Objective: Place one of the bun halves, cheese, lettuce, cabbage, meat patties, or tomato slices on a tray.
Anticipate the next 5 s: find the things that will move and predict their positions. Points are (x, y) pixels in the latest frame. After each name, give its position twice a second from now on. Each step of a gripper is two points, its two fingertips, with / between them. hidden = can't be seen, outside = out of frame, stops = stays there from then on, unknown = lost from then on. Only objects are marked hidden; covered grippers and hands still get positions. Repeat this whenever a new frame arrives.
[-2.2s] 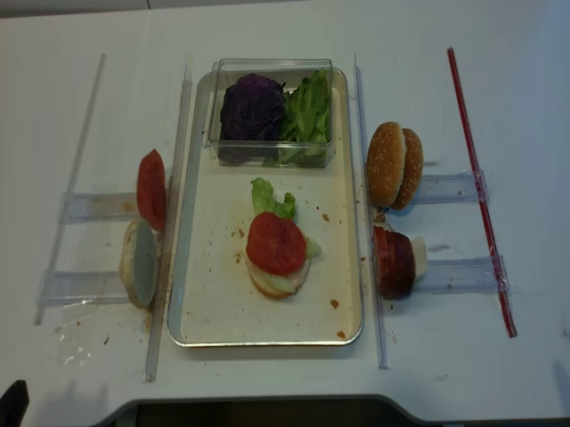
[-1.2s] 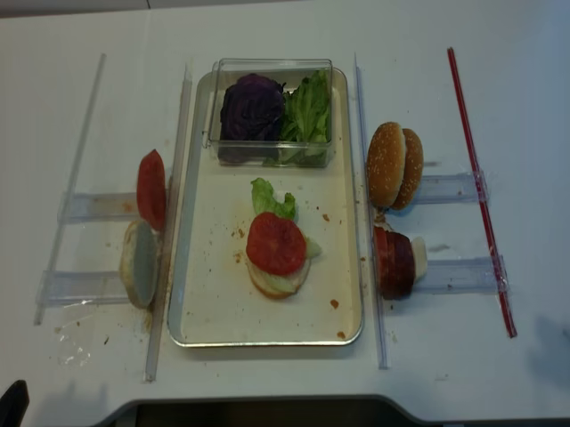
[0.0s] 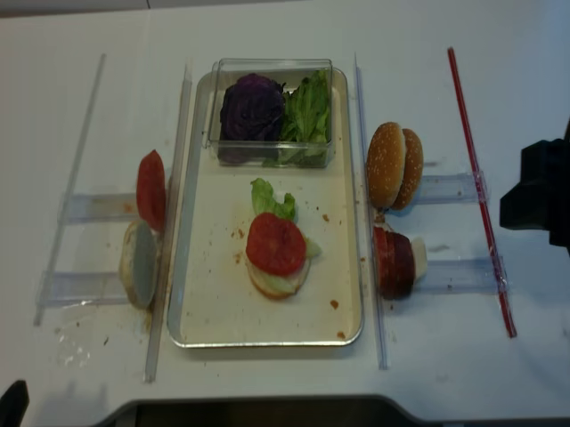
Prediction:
right gripper: (551, 244)/(568, 249) (444, 252)/(474, 253) (360, 259)/(399, 256) (351, 261)/(393, 257) (345, 262)/(388, 258) (344, 263)/(386, 260) (347, 267)/(386, 264) (351, 271)/(387, 268) (359, 271)/(384, 269) (370, 270)/(383, 269) (375, 267)/(387, 266)

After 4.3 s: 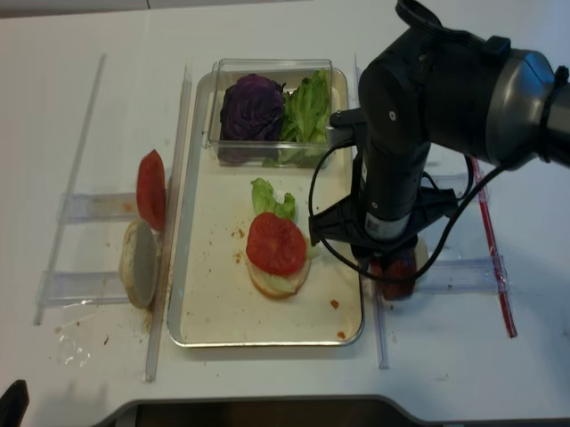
round ham slice: (379, 261) (382, 259) (385, 257) (375, 244) (328, 238) (276, 242) (256, 234) (265, 233) stops
right gripper: (368, 271)/(381, 270) (373, 268)/(385, 267) (378, 265)/(389, 265) (368, 252)/(379, 253) (323, 242)/(333, 246) (273, 246)/(280, 252) (253, 239)/(260, 246) (262, 236)/(269, 243) stops

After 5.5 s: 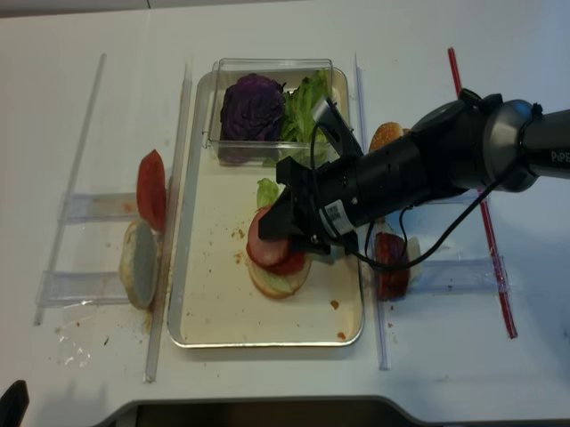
right gripper: (259, 233)/(278, 248) (260, 228)/(286, 245) (266, 229)/(291, 245) (276, 223)/(300, 237) (290, 213)/(316, 222) (329, 180)/(359, 181) (377, 140)/(410, 140) (509, 76)/(546, 82) outside outside outside

